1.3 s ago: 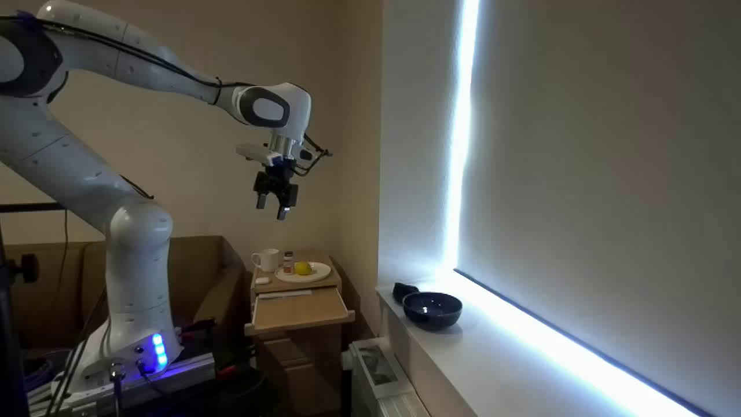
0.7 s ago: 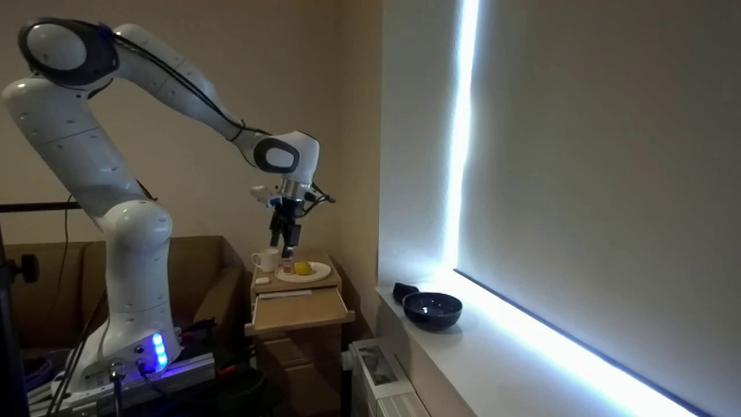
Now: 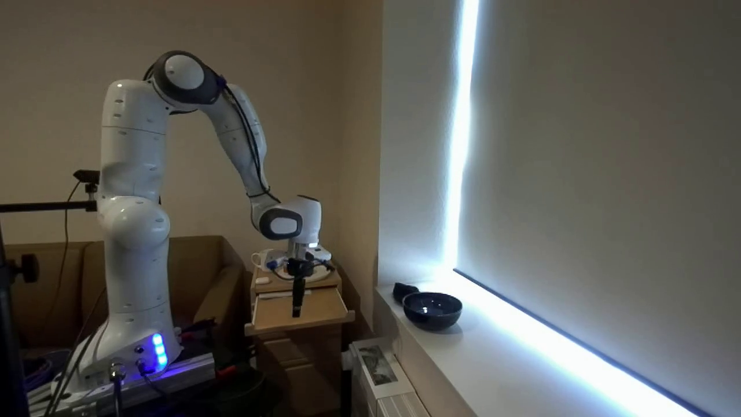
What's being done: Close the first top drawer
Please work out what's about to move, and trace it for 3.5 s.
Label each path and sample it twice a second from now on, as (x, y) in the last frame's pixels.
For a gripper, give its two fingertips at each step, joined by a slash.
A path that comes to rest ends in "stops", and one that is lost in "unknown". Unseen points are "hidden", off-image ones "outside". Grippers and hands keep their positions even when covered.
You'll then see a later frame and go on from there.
light wooden drawer: (299, 310) (299, 310) (299, 310) (299, 310) (298, 309) (297, 304) (295, 296) (295, 295)
black robot gripper: (295, 306)/(295, 316) (296, 316)/(296, 327) (297, 325)/(297, 337) (300, 332)/(300, 343) (307, 335)/(300, 346) (303, 324)/(295, 334) (287, 301)/(286, 309) (292, 298)/(292, 306)

